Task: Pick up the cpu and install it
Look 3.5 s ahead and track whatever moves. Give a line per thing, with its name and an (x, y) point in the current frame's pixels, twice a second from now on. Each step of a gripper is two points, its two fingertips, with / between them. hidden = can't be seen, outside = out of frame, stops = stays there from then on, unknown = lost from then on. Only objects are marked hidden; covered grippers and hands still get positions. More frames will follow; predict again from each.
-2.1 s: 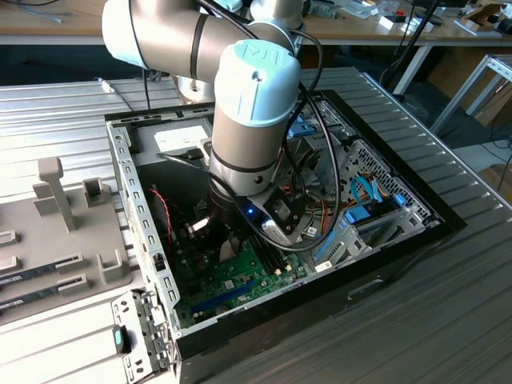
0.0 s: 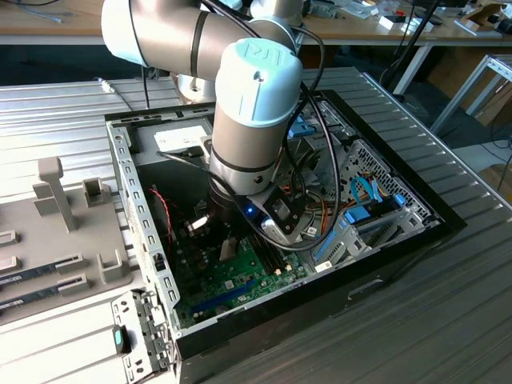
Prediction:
gripper: (233, 246)/(217, 252) (233, 246)/(217, 251) (233, 243)/(217, 249) (234, 240)/(218, 246) (230, 242)/(224, 244) (237, 240)/(237, 240) (247, 236)/(247, 236) (251, 234)/(250, 234)

